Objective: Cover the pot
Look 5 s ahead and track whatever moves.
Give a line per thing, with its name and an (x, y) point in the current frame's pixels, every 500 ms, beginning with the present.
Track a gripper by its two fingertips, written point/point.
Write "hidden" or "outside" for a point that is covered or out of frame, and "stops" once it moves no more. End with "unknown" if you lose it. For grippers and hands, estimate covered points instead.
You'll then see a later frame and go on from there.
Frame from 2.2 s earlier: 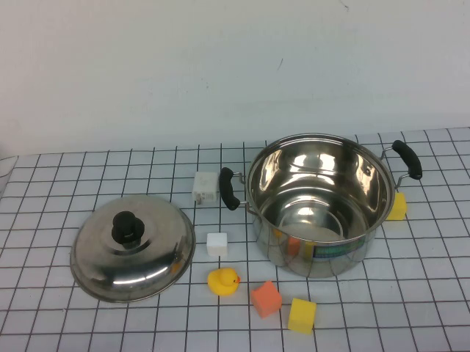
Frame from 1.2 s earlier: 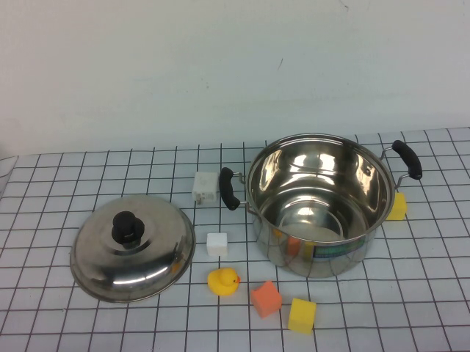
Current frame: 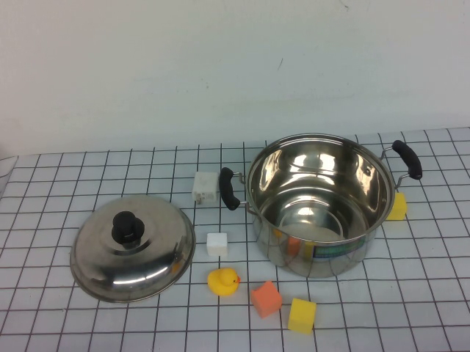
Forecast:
robot's left gripper: outside outside outside outside outside outside outside (50, 99)/(50, 99) (82, 193)/(82, 193) (104, 235)/(136, 238) (106, 216)/(138, 220)

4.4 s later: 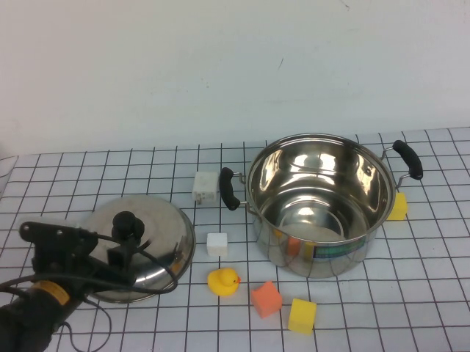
steel pot lid with black knob: (133, 248) (133, 248) (133, 248) (133, 248) (133, 248) (132, 239) (130, 213) (139, 133) (253, 113) (327, 147) (324, 169)
robot's left gripper: (99, 232)/(130, 235) (105, 221)/(138, 225) (113, 211)/(145, 213) (115, 215)/(147, 216) (118, 213)/(144, 212) (123, 211)/(140, 211) (113, 173)/(132, 172) (99, 85)/(121, 84) (243, 48)/(265, 50) (329, 96)/(350, 101) (327, 121)/(347, 128)

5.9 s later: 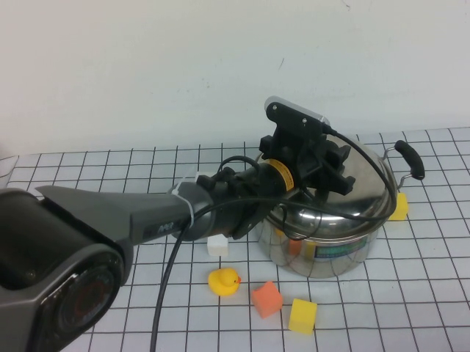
robot's left gripper: (331, 139)/(350, 146) (331, 139)/(350, 146) (327, 135)/(353, 145) (319, 111)/(348, 120) (302, 4)/(317, 8) outside (19, 13)/(19, 13) outside outside outside outside

